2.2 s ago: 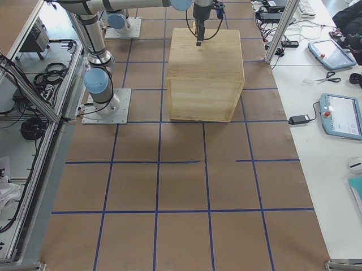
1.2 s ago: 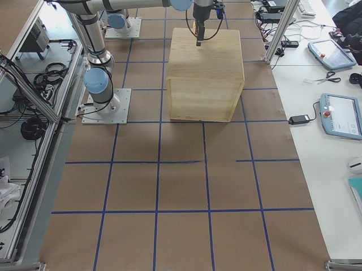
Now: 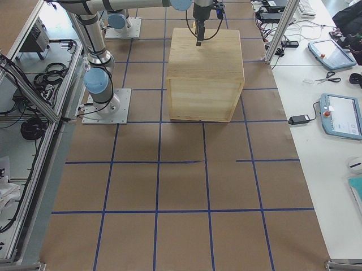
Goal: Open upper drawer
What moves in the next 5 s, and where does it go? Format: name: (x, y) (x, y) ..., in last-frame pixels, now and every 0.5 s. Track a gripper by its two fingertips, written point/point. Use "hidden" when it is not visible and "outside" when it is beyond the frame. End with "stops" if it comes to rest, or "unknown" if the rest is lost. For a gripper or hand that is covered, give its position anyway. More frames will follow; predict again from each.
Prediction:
robot's left gripper: outside outside/(205, 2) (205, 6)/(209, 11) (206, 16)/(210, 20) (204, 26)/(208, 30) (202, 31)/(206, 35) (202, 33)/(206, 36) (201, 35)/(205, 39) (201, 36)/(205, 40) stops

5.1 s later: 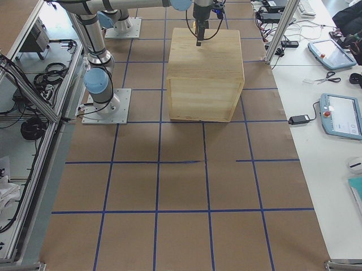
robot's left gripper: (203, 38)/(206, 41) (203, 39)/(207, 42) (205, 39)/(208, 43) (205, 38)/(209, 42) (206, 36)/(210, 40) (207, 36)/(211, 41) (208, 34)/(212, 39) (209, 33)/(213, 37) (210, 31)/(214, 35) (212, 28)/(216, 33) (212, 27)/(216, 31)

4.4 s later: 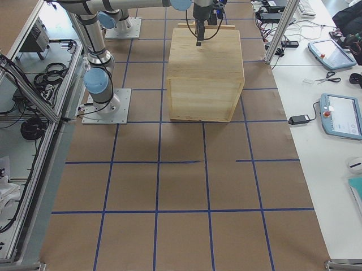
wooden upper drawer: (206, 46) (206, 44) (206, 42) (206, 40) (206, 39) stops
robot's left gripper: (212, 29)/(216, 33) (212, 27)/(215, 31) (212, 26)/(216, 31) (213, 25)/(216, 29) (214, 21)/(217, 26) (213, 21)/(216, 25) (213, 20)/(216, 25) (213, 20)/(217, 24) (214, 19)/(217, 24) (213, 9)/(216, 14) outside

